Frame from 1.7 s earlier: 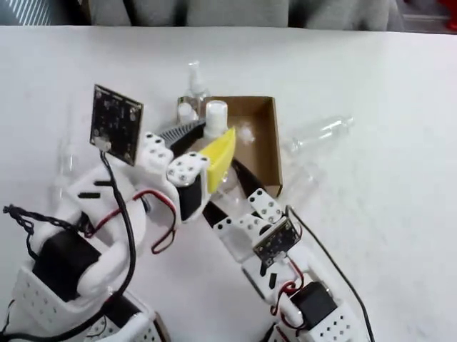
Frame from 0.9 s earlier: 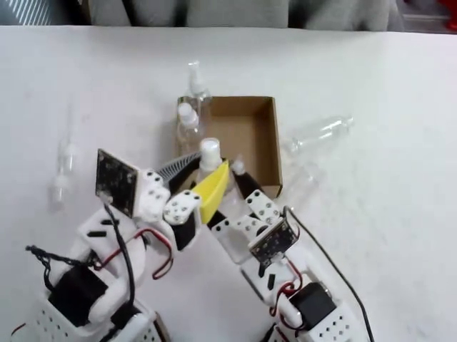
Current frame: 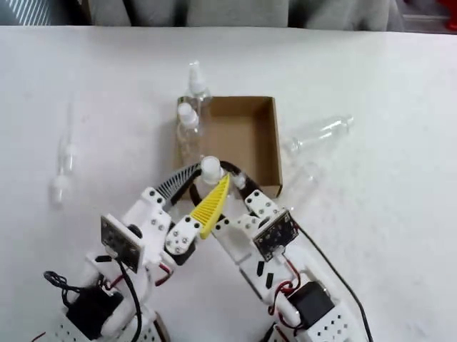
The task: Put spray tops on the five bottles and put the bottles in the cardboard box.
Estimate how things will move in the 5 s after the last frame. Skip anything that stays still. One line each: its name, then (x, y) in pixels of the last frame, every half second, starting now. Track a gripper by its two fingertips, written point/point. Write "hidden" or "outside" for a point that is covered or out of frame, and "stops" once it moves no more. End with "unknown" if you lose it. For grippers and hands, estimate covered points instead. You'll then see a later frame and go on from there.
clear plastic bottle: (214, 195) (214, 197) (217, 193) (222, 188) (223, 186) (241, 171) (264, 145) (254, 118) (245, 91) (253, 97) (253, 98)
white spray top: (211, 176) (212, 179) (218, 176) (223, 171) (225, 168) (246, 155) (272, 131) (261, 99) (251, 68) (258, 74) (258, 75)
left gripper: (201, 164)/(229, 174) (203, 167)/(229, 177) (203, 166)/(230, 182) (198, 164)/(232, 187) (186, 158)/(205, 172) (151, 159)/(157, 163) (114, 166)/(119, 168) (119, 177)/(124, 180) (123, 188)/(129, 191) (127, 194)/(134, 197) (127, 194)/(134, 197)
right gripper: (192, 183)/(221, 162) (192, 184)/(220, 166) (196, 182)/(226, 164) (200, 180)/(232, 162) (201, 179)/(234, 162) (219, 160)/(258, 149) (243, 130)/(287, 127) (237, 105)/(275, 102) (231, 81)/(262, 77) (241, 87)/(271, 84) (241, 88)/(271, 85)

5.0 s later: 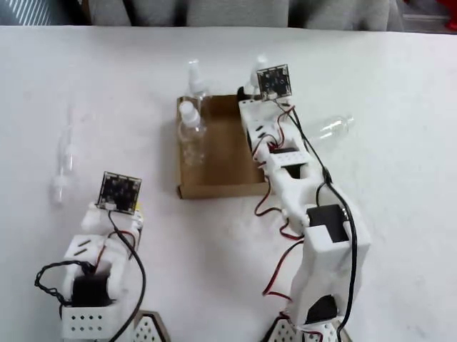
clear plastic bottle: (253, 98) (258, 102) (264, 107) (265, 109) (262, 114) (263, 116) hidden hidden (262, 116) stops
white spray top: (258, 75) (265, 78) (272, 81) (273, 84) (268, 87) hidden (268, 87) stops
right gripper: (241, 88)/(271, 85) (244, 91)/(275, 88) (247, 94)/(278, 92) (247, 99)/(280, 96) (242, 110)/(282, 104) (244, 102)/(286, 100) (248, 85)/(292, 85) (276, 81)/(324, 84) (321, 87)/(371, 93) (319, 158)/(354, 135) (304, 174)/(338, 154)

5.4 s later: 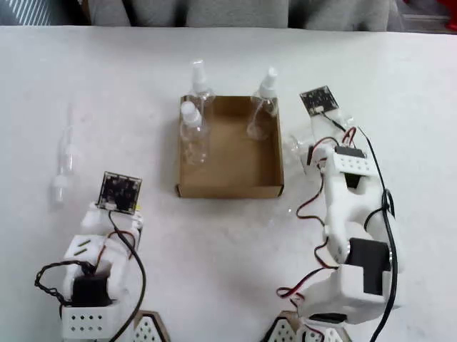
clear plastic bottle: (296, 194) (303, 213) (296, 218) (297, 215) (297, 214) hidden hidden hidden hidden hidden hidden
left gripper: (127, 194)/(134, 197) (127, 194)/(134, 197) (127, 194)/(134, 197) (127, 194)/(134, 197) (127, 194)/(134, 197) (127, 194)/(134, 197) (127, 194)/(134, 197) (127, 194)/(134, 197) (127, 194)/(133, 198) (108, 193)/(115, 195) (64, 188)/(73, 188)
right gripper: (303, 173)/(334, 160) (325, 194)/(353, 187) (327, 212)/(355, 190) (307, 224)/(328, 190) (287, 231)/(299, 195) (277, 234)/(290, 197) (276, 234)/(288, 198) (278, 233)/(290, 200) (306, 204)/(337, 193) (321, 196)/(355, 198) (322, 197)/(356, 198)

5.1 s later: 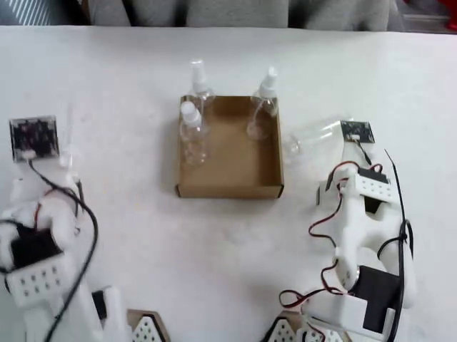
left gripper: (56, 187)/(64, 187) (44, 177)/(73, 175) (49, 182)/(84, 181) (53, 176)/(70, 174) (33, 170)/(46, 171) (87, 181)/(105, 199) (106, 184)/(119, 214) (79, 179)/(107, 200) (77, 201)/(104, 206) (75, 223)/(102, 212) (72, 229)/(101, 205)

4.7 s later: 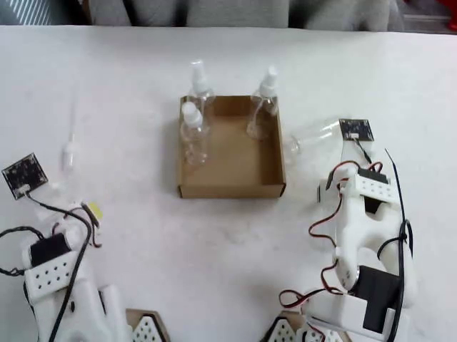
white spray top: hidden hidden hidden hidden hidden hidden hidden (129, 210) (129, 210) (125, 207) (117, 203)
left gripper: (74, 232)/(101, 214) (72, 228)/(102, 199) (70, 226)/(102, 187) (71, 226)/(96, 193) (90, 211)/(110, 204) (120, 192)/(144, 206) (121, 197)/(151, 204) (121, 202)/(153, 203) (121, 204)/(153, 204) (122, 202)/(144, 204) (117, 197)/(135, 200)
right gripper: (322, 195)/(356, 197) (322, 196)/(356, 197) (321, 196)/(356, 197) (321, 196)/(356, 197) (321, 196)/(356, 197) (321, 196)/(356, 197) (321, 196)/(356, 197) (321, 196)/(356, 197) (321, 196)/(356, 197) (321, 196)/(356, 197) (332, 181)/(367, 182)

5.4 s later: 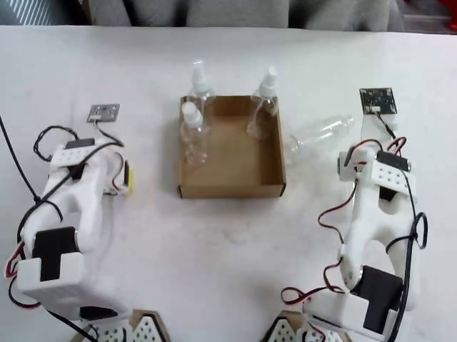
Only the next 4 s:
clear plastic bottle: hidden hidden (369, 124) (309, 129) (249, 166) (241, 175) (240, 178) stops
white spray top: (109, 199) (109, 199) (109, 199) (109, 199) hidden (145, 67) (182, 39) (216, 59) (220, 78)
left gripper: (112, 193)/(129, 195) (112, 193)/(129, 195) (112, 193)/(129, 195) (112, 193)/(129, 194) (109, 177)/(126, 177) (136, 66)/(163, 68) (168, 26)/(203, 22) (202, 48)/(235, 42) (207, 70)/(239, 66)
right gripper: (343, 165)/(378, 167) (359, 133)/(393, 138) (355, 107)/(388, 111) (289, 110)/(324, 110) (228, 152)/(260, 141) (219, 164)/(252, 153) (219, 168)/(250, 158) stops

